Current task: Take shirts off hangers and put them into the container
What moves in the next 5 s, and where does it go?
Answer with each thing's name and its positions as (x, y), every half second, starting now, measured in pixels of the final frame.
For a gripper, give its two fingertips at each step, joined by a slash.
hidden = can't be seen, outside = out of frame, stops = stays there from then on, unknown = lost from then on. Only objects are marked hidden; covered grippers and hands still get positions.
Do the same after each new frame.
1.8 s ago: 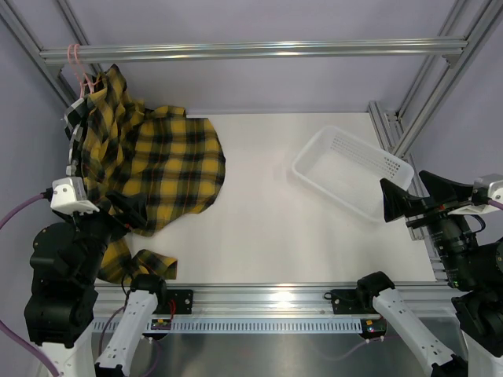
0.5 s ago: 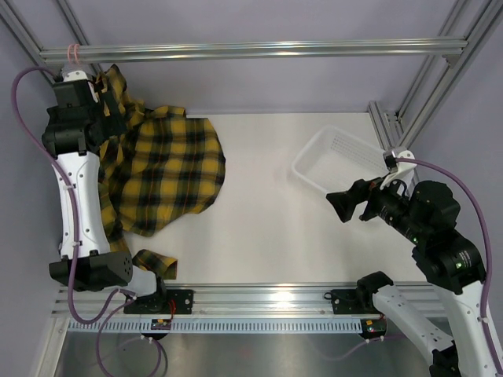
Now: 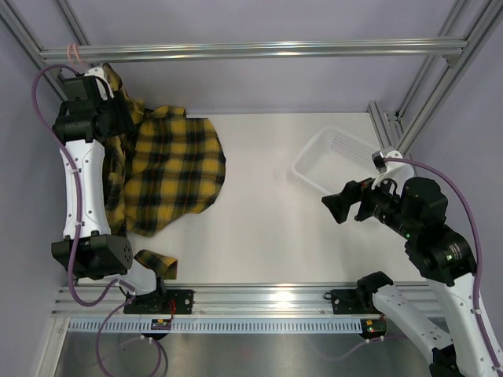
yellow plaid shirt: (151, 167) (157, 167) (157, 173) (166, 182) (191, 193) (204, 196) (211, 196) (215, 196) (216, 197) (219, 199) (230, 201)
black and white checked shirt: hidden (126, 153) (126, 153) (127, 152) (133, 152) (138, 154) (140, 155) stops
pink hanger: (101, 101) (115, 96) (122, 102) (156, 128) (229, 167) (247, 166) (255, 165) (258, 167) (260, 168) (264, 168) (274, 163)
pink hanger: (85, 104) (85, 104) (86, 104) (88, 104) (93, 103) stops
robot's left gripper: (114, 129)/(131, 124) (125, 121)/(126, 121) (112, 101)/(113, 101) (153, 156)/(154, 156) (222, 192)/(223, 192) (246, 188)/(247, 188) (244, 184)/(247, 187) (234, 155)/(255, 171) (256, 162)/(263, 167) (255, 171)/(255, 171) (220, 200)/(220, 200)
robot's right gripper: (323, 197)/(349, 187) (319, 197)/(344, 186) (318, 193)/(343, 181) (319, 188)/(344, 175) (279, 166)/(300, 149) (256, 155)/(274, 140) (263, 144)/(263, 144) (267, 150)/(267, 150) (266, 151)/(266, 151) (271, 151)/(271, 151) (287, 139)/(287, 139)

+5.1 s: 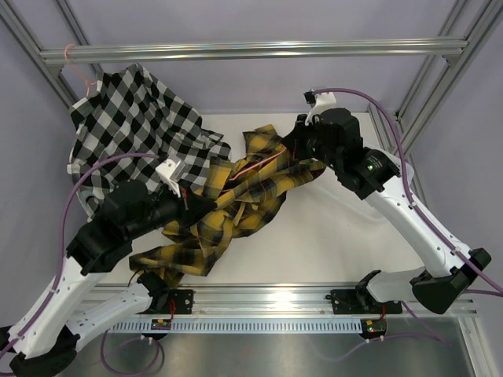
yellow plaid shirt: (232, 202) (235, 205) (236, 207) (236, 207) (234, 210) (238, 213) (240, 215) stops
pink hanger: (275, 163) (279, 172) (280, 175) (280, 173) (278, 174) (277, 181) (274, 179) (268, 179) (264, 181) (264, 189) (260, 193)
robot's left gripper: (216, 204)/(216, 204) (200, 198)/(214, 202) (212, 181)/(234, 183) (223, 184)/(229, 184) (211, 197)/(211, 197) (192, 206)/(219, 204) (179, 189)/(209, 189) (169, 172)/(201, 180) (165, 204)/(195, 207) (142, 206)/(174, 205) (197, 172)/(222, 187)
robot's right gripper: (287, 139)/(287, 139) (291, 149)/(291, 149) (290, 153)/(290, 153) (290, 151)/(290, 151) (296, 151)/(296, 151) (292, 160)/(292, 160) (287, 163)/(287, 163) (275, 159)/(275, 159) (270, 161)/(270, 161) (275, 164)/(275, 164) (259, 178)/(259, 178)

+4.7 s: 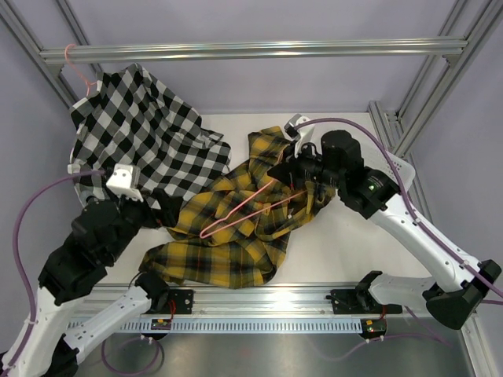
yellow plaid shirt: (241, 216) (241, 216) (241, 216) (240, 216) (239, 217) (238, 218) (238, 218) (238, 218) (238, 219) (239, 221) (255, 221)
pink hanger: (264, 195) (256, 191) (248, 188) (218, 157) (183, 119) (154, 89) (153, 93) (153, 96) (152, 98) stops
robot's left gripper: (151, 192)/(182, 196) (220, 188)/(241, 204) (219, 211)/(221, 213) (203, 220)/(203, 220) (169, 188)/(169, 188) (152, 120)/(152, 120) (150, 134)/(151, 134) (127, 146)/(160, 140) (113, 176)/(148, 170) (124, 179)/(157, 174) (129, 172)/(161, 167)
robot's right gripper: (270, 171)/(270, 171) (255, 170)/(255, 170) (250, 162)/(250, 162) (248, 172)/(267, 154) (274, 176)/(298, 158) (290, 191)/(314, 175) (290, 200)/(314, 184) (268, 208)/(291, 195) (252, 210)/(275, 200) (259, 218)/(259, 218) (282, 195)/(282, 195)

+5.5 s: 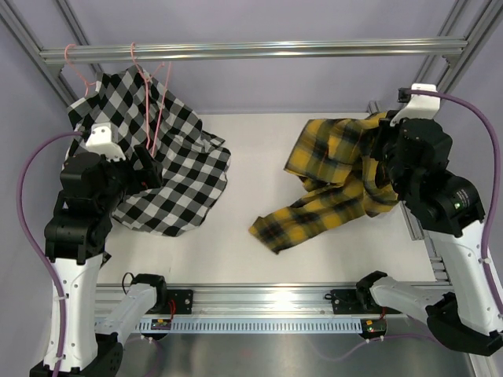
yellow plaid shirt: (342, 177) (342, 184) (341, 192) (340, 193) (340, 193) (340, 193) (342, 189) (348, 179) (354, 173) (349, 180) (348, 183)
robot's left gripper: (128, 169)/(161, 164) (136, 172)/(167, 168) (145, 178)/(173, 175) (149, 180)/(177, 176) (152, 177)/(180, 172) (149, 177)/(178, 172) (145, 180)/(175, 176) (145, 181)/(175, 176) (147, 182)/(176, 177) stops
robot's right gripper: (379, 129)/(379, 129) (377, 134)/(377, 134) (373, 177)/(373, 177) (369, 183)/(377, 189) (329, 162)/(358, 168) (274, 229)/(299, 223) (282, 228)/(290, 227) (320, 174)/(320, 174) (400, 122)/(400, 122) (356, 173)/(356, 173) (347, 168)/(363, 175)

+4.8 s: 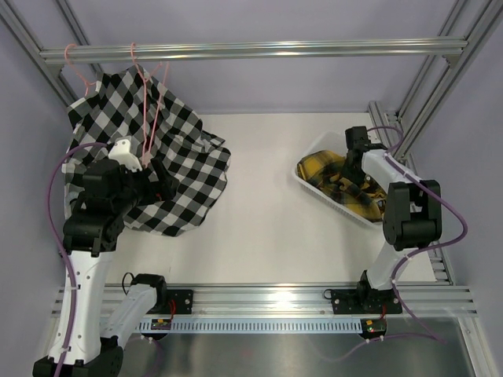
pink hanger: (97, 101) (97, 101) (97, 101) (97, 101) (97, 101) (97, 101) (99, 101) (103, 100) (106, 100) (107, 97) (106, 93)
robot's left gripper: (149, 185)/(178, 181) (149, 185)/(178, 180) (149, 184)/(178, 179) (148, 186)/(177, 181) (133, 173)/(165, 166) (71, 135)/(108, 120) (49, 136)/(85, 125) (90, 133)/(107, 128) (107, 132)/(120, 127) (119, 131)/(120, 131) (111, 120)/(111, 119)
robot's right gripper: (347, 182)/(352, 184) (354, 148)/(371, 156) (342, 190)/(347, 192) (343, 201)/(349, 205) (349, 156)/(371, 170) (334, 167)/(357, 174) (312, 184)/(334, 183) (311, 184)/(334, 183) (311, 184)/(334, 183) (313, 188)/(337, 186) (314, 192)/(337, 189)

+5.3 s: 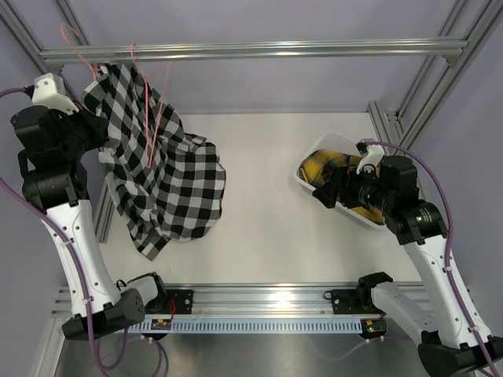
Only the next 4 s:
black and white checked shirt: (156, 161) (174, 191) (191, 208) (218, 215) (247, 220) (254, 221) (257, 222) (258, 223) (259, 225)
pink hanger: (153, 99) (160, 99) (170, 101) (166, 100) (157, 98) (153, 99) stops
pink hanger: (102, 89) (141, 134) (187, 162) (232, 169) (275, 173) (285, 172) (288, 174) (288, 178) (287, 182)
robot's left gripper: (104, 120)/(105, 119) (132, 166)/(133, 166) (172, 192)/(173, 192) (196, 191)/(197, 192) (236, 189)/(236, 190) (253, 190)/(253, 191) (254, 191)/(255, 192) (246, 178)/(264, 195) (262, 170)/(275, 181)
robot's right gripper: (315, 192)/(338, 189) (313, 194)/(335, 191) (312, 193)/(334, 190) (313, 184)/(336, 179) (316, 160)/(339, 150) (283, 161)/(303, 148) (279, 151)/(286, 147) (284, 155)/(284, 155) (280, 161)/(280, 161)

